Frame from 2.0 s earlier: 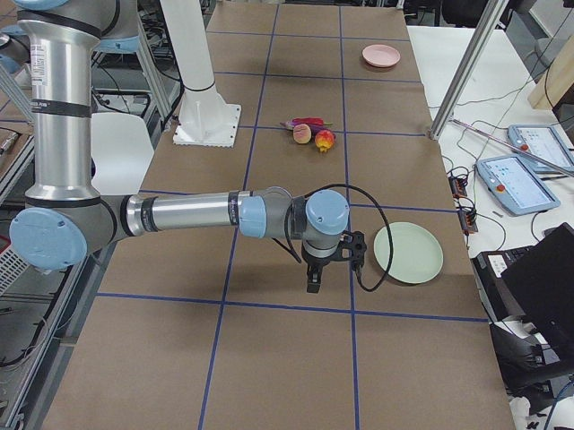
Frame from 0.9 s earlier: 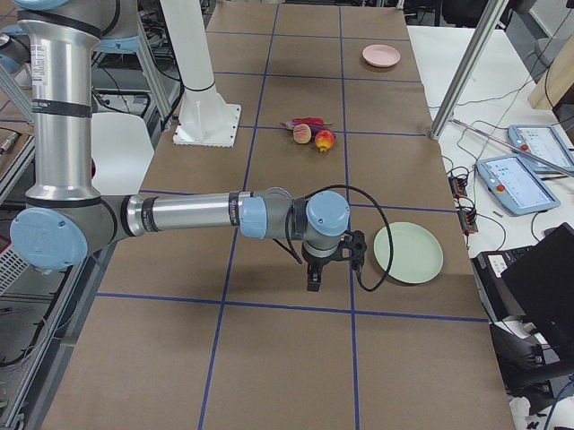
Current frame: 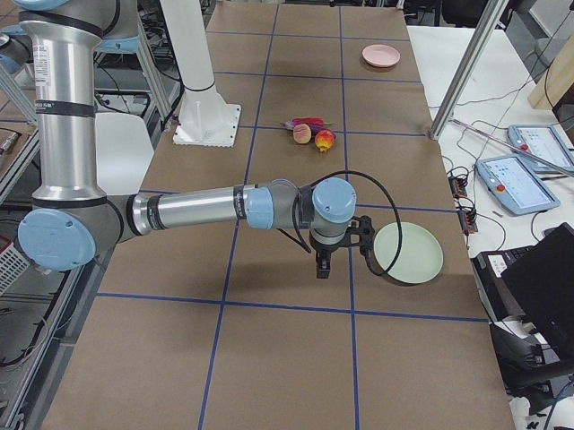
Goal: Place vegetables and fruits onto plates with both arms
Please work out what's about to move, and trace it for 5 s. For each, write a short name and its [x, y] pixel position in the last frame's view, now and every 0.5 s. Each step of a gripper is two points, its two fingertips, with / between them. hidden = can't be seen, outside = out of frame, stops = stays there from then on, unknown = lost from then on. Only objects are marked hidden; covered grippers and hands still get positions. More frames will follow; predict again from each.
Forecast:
red chili pepper: [309, 121] [309, 121] [309, 121] [309, 121] [309, 121] [309, 121] [309, 121] [309, 121] [308, 120] [308, 117] [312, 103]
robot's left gripper: [338, 2]/[332, 9] [331, 30]/[330, 37] [325, 64]/[327, 73] [322, 97]/[325, 107] [323, 111]/[326, 122] [322, 115]/[325, 125] [320, 117]/[323, 127] [319, 118]/[322, 127] [317, 119]/[319, 127] [315, 119]/[317, 124] [314, 108]/[315, 112]
robot's right gripper: [322, 239]/[321, 270] [324, 237]/[323, 269] [327, 231]/[327, 261] [334, 220]/[335, 249] [336, 218]/[337, 247] [336, 218]/[337, 247] [336, 219]/[337, 248] [335, 219]/[337, 248] [336, 221]/[337, 251] [336, 220]/[337, 249] [345, 211]/[346, 240]

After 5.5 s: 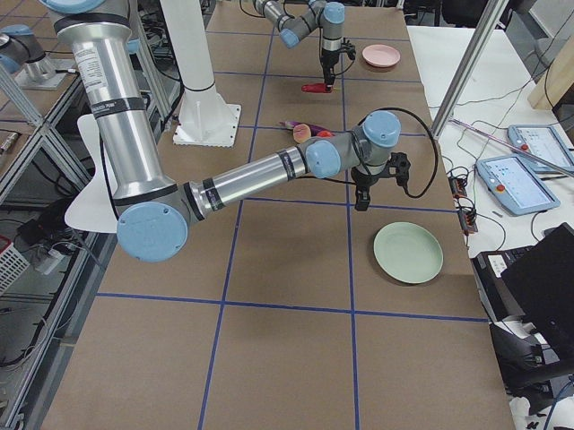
red chili pepper: [317, 88] [336, 70] [356, 51] [374, 34] [377, 31] [379, 28] [381, 26] [381, 26] [381, 28] [379, 33] [378, 39]
red-yellow pomegranate: [325, 140] [325, 140] [325, 140] [325, 140] [325, 140] [325, 140] [325, 140] [325, 140] [328, 138] [341, 133] [354, 128]
robot's left gripper: [327, 88]/[328, 92] [347, 64]/[350, 69] [369, 42]/[372, 46] [383, 31]/[385, 35] [388, 25]/[390, 29] [388, 24]/[391, 29] [389, 24]/[391, 28] [389, 24]/[391, 28] [389, 23]/[391, 27] [389, 26]/[391, 30] [386, 36]/[388, 41]
robot's right gripper: [357, 182]/[358, 208] [354, 155]/[354, 178] [351, 140]/[349, 160] [349, 127]/[346, 145] [342, 119]/[338, 136] [334, 125]/[331, 140] [329, 129]/[326, 144] [327, 132]/[324, 146] [329, 132]/[326, 145] [341, 124]/[338, 136] [357, 121]/[355, 135]

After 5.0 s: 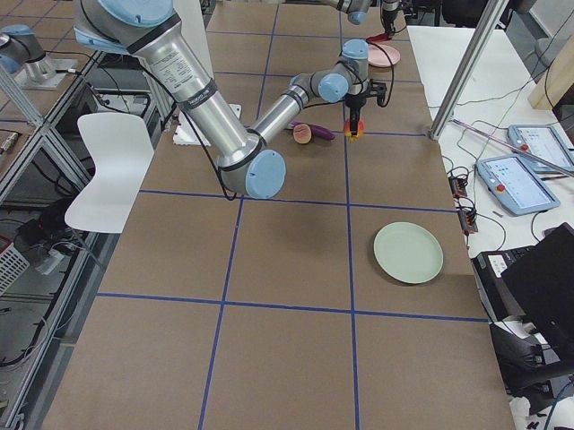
red chili pepper: [378, 39] hidden hidden hidden [378, 53] stops
red-yellow pomegranate: [353, 128] [364, 132] [376, 139] [396, 160] [411, 189] [415, 229] [404, 251] [403, 260] [405, 263] stops
robot's left gripper: [386, 35]/[388, 40] [383, 45]/[385, 50] [382, 42]/[385, 50] [387, 36]/[391, 49] [394, 35]/[399, 47] [389, 49]/[396, 60] [382, 62]/[390, 72] [376, 71]/[384, 81] [363, 84]/[370, 95] [349, 97]/[353, 107] [335, 110]/[335, 122]
robot's right gripper: [355, 121]/[354, 135] [369, 124]/[369, 139] [377, 129]/[378, 143] [395, 145]/[399, 160] [414, 181]/[423, 196] [414, 220]/[423, 236] [402, 242]/[412, 256] [401, 252]/[411, 266] [407, 244]/[419, 261] [406, 219]/[415, 240] [395, 195]/[397, 218]

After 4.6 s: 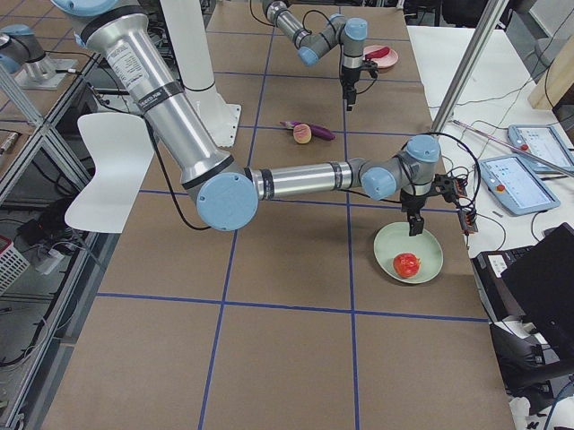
purple eggplant: [311, 130] [311, 130] [311, 130] [311, 130] [323, 120] [340, 105] [356, 90] [367, 72] [379, 54] [388, 38] [389, 37]
robot's left gripper: [346, 99]/[349, 110] [333, 113]/[333, 124] [326, 121]/[325, 133] [324, 125]/[322, 138] [323, 129]/[322, 137] [344, 115]/[344, 120] [367, 90]/[367, 95] [384, 66]/[384, 71] [394, 49]/[394, 54] [399, 38]/[399, 43] [400, 37]/[400, 41]
robot's right gripper: [405, 213]/[412, 235] [393, 193]/[394, 216] [388, 190]/[388, 214] [388, 189]/[387, 213] [388, 187]/[387, 211] [387, 172]/[383, 195] [374, 151]/[369, 173] [340, 127]/[337, 145] [318, 118]/[314, 134] [313, 123]/[310, 137] [312, 126]/[309, 141]

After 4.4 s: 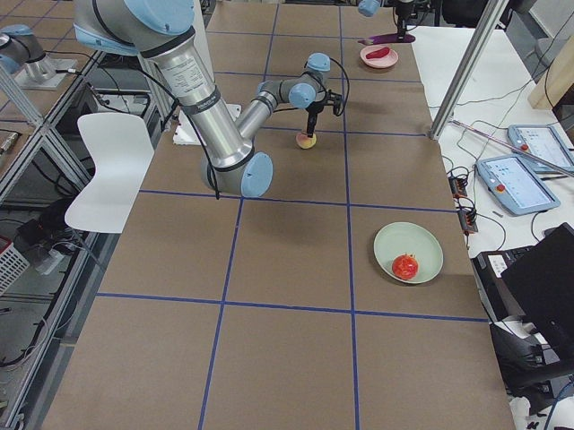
purple eggplant: [388, 39] [389, 38] [390, 37] [390, 36] [389, 38] [388, 40] [386, 43] [383, 49] stops
pink-yellow peach: [306, 139] [306, 139] [306, 139] [306, 139] [317, 134] [327, 130] [339, 128] [356, 135] [359, 135] [369, 146] [385, 165]
robot's left gripper: [398, 39]/[399, 44] [400, 37]/[400, 41] [400, 36]/[400, 41] [400, 36]/[401, 40] [400, 36]/[401, 40] [398, 38]/[398, 43] [394, 44]/[394, 49] [391, 47]/[391, 53] stops
robot's right gripper: [313, 122]/[310, 137] [313, 126]/[309, 140] [311, 129]/[307, 143] [309, 132]/[306, 145] [309, 131]/[306, 144] [327, 122]/[322, 135] [349, 124]/[346, 139] [359, 128]/[356, 144] [360, 128]/[357, 144] [367, 131]/[366, 147] [383, 151]/[388, 167]

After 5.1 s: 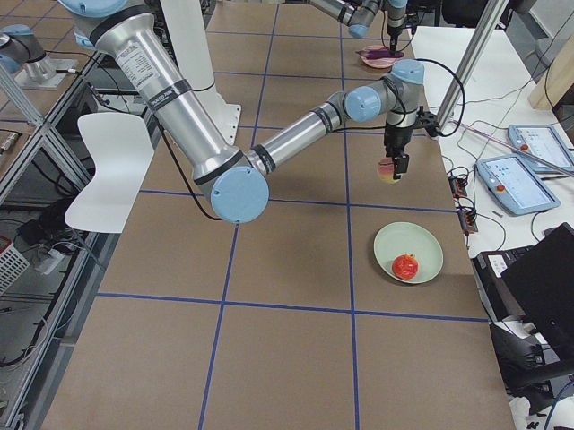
pink-yellow peach: [389, 170] [396, 204] [402, 232] [400, 234] stops
robot's left gripper: [394, 41]/[391, 56] [395, 36]/[393, 49] [392, 32]/[390, 44] [375, 16]/[373, 26] [350, 7]/[347, 16] [324, 0]/[319, 9] [316, 0]/[310, 9] outside/[315, 5] stops
robot's right gripper: [388, 161]/[395, 178] [400, 203]/[411, 219] [398, 224]/[410, 240] [392, 223]/[405, 239] [394, 213]/[408, 231] [400, 201]/[412, 222] [384, 190]/[391, 215] [355, 219]/[361, 247] [330, 248]/[332, 279] [315, 262]/[315, 294] [308, 269]/[307, 302]

